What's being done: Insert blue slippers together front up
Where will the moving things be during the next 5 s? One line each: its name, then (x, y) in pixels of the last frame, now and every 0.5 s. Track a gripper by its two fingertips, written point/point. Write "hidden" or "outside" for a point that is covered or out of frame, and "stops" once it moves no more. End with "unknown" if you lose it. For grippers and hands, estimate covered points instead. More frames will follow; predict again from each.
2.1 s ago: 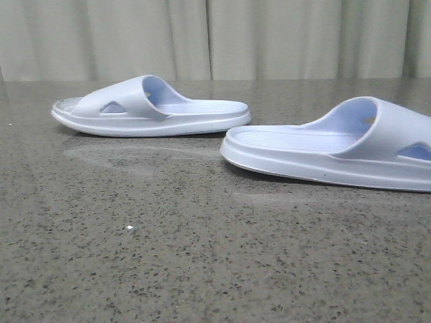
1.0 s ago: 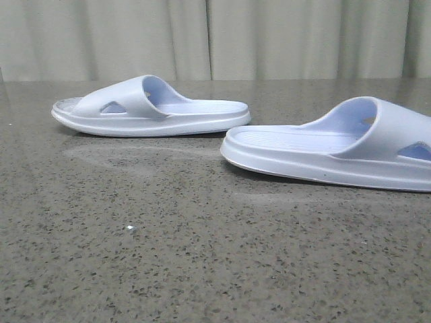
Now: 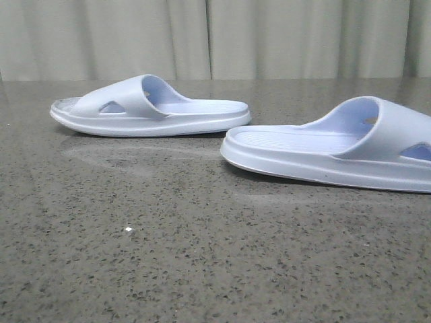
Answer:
light blue slipper: (151, 110) (151, 110) (151, 110) (151, 110) (151, 110) (151, 110) (151, 110) (151, 110) (142, 91) (127, 59) (112, 27)
light blue slipper: (354, 147) (354, 147) (354, 147) (354, 147) (354, 147) (352, 147) (352, 147) (352, 147) (345, 119) (335, 73) (324, 26)
left gripper: outside outside outside outside outside (2, 86)/(0, 111) (44, 89)/(23, 112) (74, 91)/(53, 114) outside outside outside

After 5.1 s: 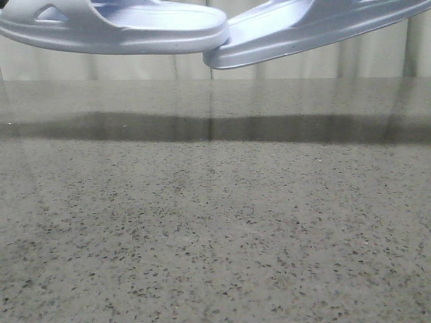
light blue slipper: (109, 21) (104, 22) (99, 24) (104, 45) (104, 65) (101, 62) (107, 54) (121, 59) (132, 80) (154, 97) (150, 115)
light blue slipper: (322, 17) (305, 8) (288, 0) (245, 26) (206, 54) (182, 64) (185, 49) (206, 61) (217, 91) (231, 88) (215, 85)
left gripper: outside outside outside outside outside outside outside (52, 3)/(30, 11) (65, 17)/(43, 27) (79, 38)/(59, 50) (46, 44)/(29, 55)
right gripper: outside outside outside outside (284, 50)/(300, 61) (257, 71)/(271, 82) (258, 48)/(274, 62) (298, 37)/(311, 60) (328, 30)/(339, 59) (340, 27)/(351, 54) (352, 23)/(358, 37)

